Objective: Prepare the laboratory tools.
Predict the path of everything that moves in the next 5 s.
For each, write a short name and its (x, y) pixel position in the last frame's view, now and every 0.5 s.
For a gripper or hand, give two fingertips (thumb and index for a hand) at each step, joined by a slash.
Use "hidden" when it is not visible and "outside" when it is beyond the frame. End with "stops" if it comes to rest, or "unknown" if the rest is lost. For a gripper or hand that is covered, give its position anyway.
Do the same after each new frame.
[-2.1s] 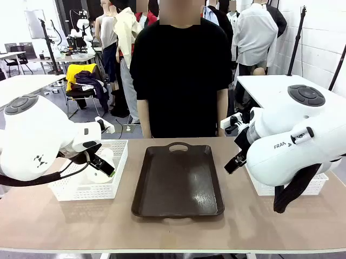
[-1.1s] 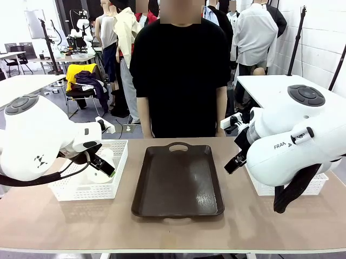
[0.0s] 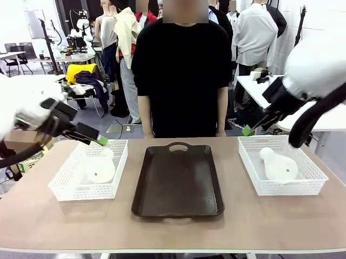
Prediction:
human hand on the right: (217, 137)/(220, 144) (217, 137)/(220, 144) (217, 137)/(220, 144) (216, 138)/(219, 145) (234, 118)/(238, 121) (240, 114)/(249, 126) (240, 116)/(250, 129) (239, 117)/(250, 132) (237, 116)/(247, 131) stops
robot's left gripper: (106, 143)/(91, 142) (87, 119)/(84, 131) (85, 125)/(90, 143) stops
robot's right gripper: (263, 130)/(245, 134) (278, 134)/(273, 125) (279, 135)/(279, 117) (275, 136)/(276, 117) (274, 136)/(274, 117) (274, 136)/(274, 117) (274, 136)/(274, 117) (274, 136)/(274, 116) (287, 121)/(277, 109) (283, 127)/(263, 128) (286, 141)/(264, 142)

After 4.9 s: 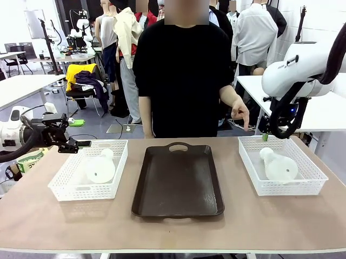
translucent plastic conical flask: (279, 165) (279, 165) (279, 165) (279, 165) (282, 165) (283, 165) (283, 165) (283, 165) (283, 165) (284, 163) (291, 153)
human hand on the left: (155, 140)/(151, 147) (155, 140)/(151, 147) (153, 141)/(149, 148) (152, 142)/(148, 149) (151, 143)/(147, 149) (151, 143)/(147, 149) (154, 142)/(151, 148) (159, 140)/(155, 147) (163, 139)/(160, 145) (167, 138)/(164, 144) (169, 137)/(166, 144)
human hand on the right: (236, 115)/(246, 131) (236, 115)/(247, 131) (232, 121)/(241, 134) (225, 133)/(230, 141) (217, 137)/(221, 144) (215, 138)/(219, 145) (218, 138)/(222, 145) (222, 137)/(226, 144) (226, 136)/(230, 143) (229, 136)/(232, 143) (231, 137)/(235, 144)
robot's right gripper: (286, 139)/(265, 141) (282, 148)/(260, 149) (280, 150)/(258, 152) (278, 153)/(257, 155) (275, 157)/(262, 158) (276, 157)/(265, 158) (276, 157)/(265, 158) (276, 157)/(265, 158) (276, 157)/(264, 158) (276, 157)/(264, 158) (282, 143)/(270, 144)

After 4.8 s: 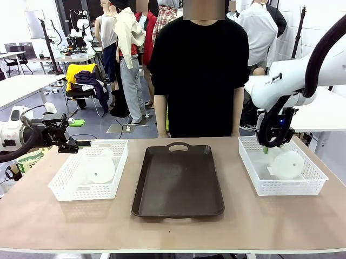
translucent plastic conical flask: (285, 161) (299, 142) (302, 141) (304, 140) (305, 140) (305, 140) (292, 129) (269, 112) (232, 119) (217, 131) (214, 136)
human hand on the left: (169, 138)/(165, 145) (170, 137)/(167, 144) (170, 132)/(167, 140) (170, 128)/(168, 137) (171, 127)/(169, 138) (171, 128)/(168, 139) (168, 128)/(166, 139) (166, 128)/(164, 138) (154, 119)/(147, 124) (150, 103)/(138, 88) (153, 98)/(140, 71)
robot's right gripper: (278, 152)/(266, 153) (290, 134)/(277, 135) (296, 128)/(283, 130) (295, 130)/(282, 131) (295, 130)/(282, 131) (295, 130)/(282, 131) (288, 120)/(275, 122) (254, 103)/(243, 104) (213, 109)/(204, 112) (198, 126)/(189, 130) (199, 127)/(189, 131)

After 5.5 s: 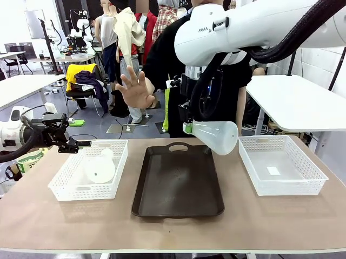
translucent plastic conical flask: (214, 136) (214, 136) (214, 136) (214, 136) (214, 136) (214, 136) (214, 136) (214, 136) (213, 136) (202, 132) (181, 128)
human hand on the left: (154, 98)/(142, 72) (155, 103)/(144, 76) (155, 105)/(144, 76) (147, 119)/(135, 100) (152, 120)/(135, 109) (148, 112)/(145, 126) (153, 125)/(144, 121) (162, 116)/(152, 125) (165, 127)/(158, 136) (166, 137)/(162, 143) (163, 137)/(160, 144)
human hand on the right: (234, 137)/(237, 144) (232, 137)/(236, 144) (232, 137)/(236, 144) (235, 137)/(238, 144) (236, 137)/(239, 144) (236, 137)/(240, 144) (236, 137)/(239, 144) (235, 137)/(239, 144) (234, 137)/(237, 144) (231, 136)/(234, 143) (227, 136)/(230, 143)
robot's right gripper: (198, 128)/(189, 132) (198, 128)/(189, 132) (198, 128)/(189, 132) (198, 128)/(189, 132) (198, 128)/(189, 132) (198, 128)/(189, 132) (198, 128)/(189, 132) (198, 128)/(189, 132) (198, 128)/(189, 132) (187, 123)/(179, 127) (164, 115)/(159, 117)

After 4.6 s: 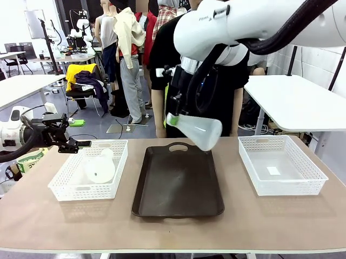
translucent plastic conical flask: (197, 130) (177, 128) (172, 127) (172, 127) (171, 134) (170, 134) (169, 141) (170, 147) (171, 150) stops
human hand on the left: (166, 137)/(162, 144) (162, 138)/(159, 144) (161, 138)/(157, 145) (158, 139)/(155, 145) (155, 139)/(151, 146) (154, 139)/(150, 146) stops
human hand on the right: (230, 136)/(233, 143) (227, 135)/(230, 142) (225, 135)/(228, 142) (223, 135)/(226, 142) (220, 136)/(223, 143) (219, 135)/(222, 142) (218, 136)/(221, 143) (217, 137)/(220, 144) stops
robot's right gripper: (181, 120)/(173, 123) (162, 114)/(158, 116) (155, 111)/(154, 115) (155, 111)/(154, 115) (154, 118)/(154, 122) (160, 116)/(160, 121) (162, 119)/(161, 124) (165, 129)/(163, 133) (166, 131)/(164, 136) (165, 134)/(164, 138) (167, 133)/(166, 140)

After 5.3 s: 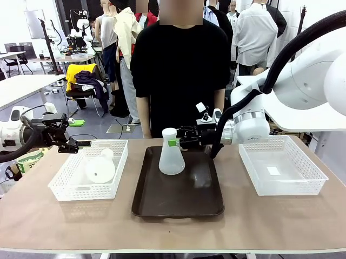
human hand on the left: (152, 141)/(148, 147) (152, 141)/(148, 147) (139, 140)/(134, 144) (125, 139)/(119, 142) (112, 138)/(105, 139) (113, 129)/(105, 131) (115, 120)/(105, 124) (117, 117)/(107, 124) (120, 118)/(110, 129) (121, 119)/(111, 130) (122, 120)/(113, 130)
human hand on the right: (215, 138)/(218, 145) (215, 138)/(218, 145) (218, 137)/(221, 144) (220, 137)/(223, 144) (223, 137)/(226, 144) (227, 136)/(230, 143) (230, 136)/(233, 143) stops
robot's left gripper: (84, 125)/(91, 144) (84, 125)/(91, 144) (84, 125)/(91, 144) (84, 125)/(91, 144) (84, 125)/(91, 144) (84, 125)/(91, 144) (84, 125)/(91, 144) (84, 125)/(91, 144) (84, 125)/(91, 144) (81, 113)/(86, 131) (88, 107)/(79, 122)
robot's right gripper: (169, 134)/(169, 143) (175, 133)/(176, 142) (174, 135)/(174, 143) (174, 135)/(174, 143) (180, 132)/(181, 141) (214, 120)/(213, 128) (235, 113)/(231, 120) stops

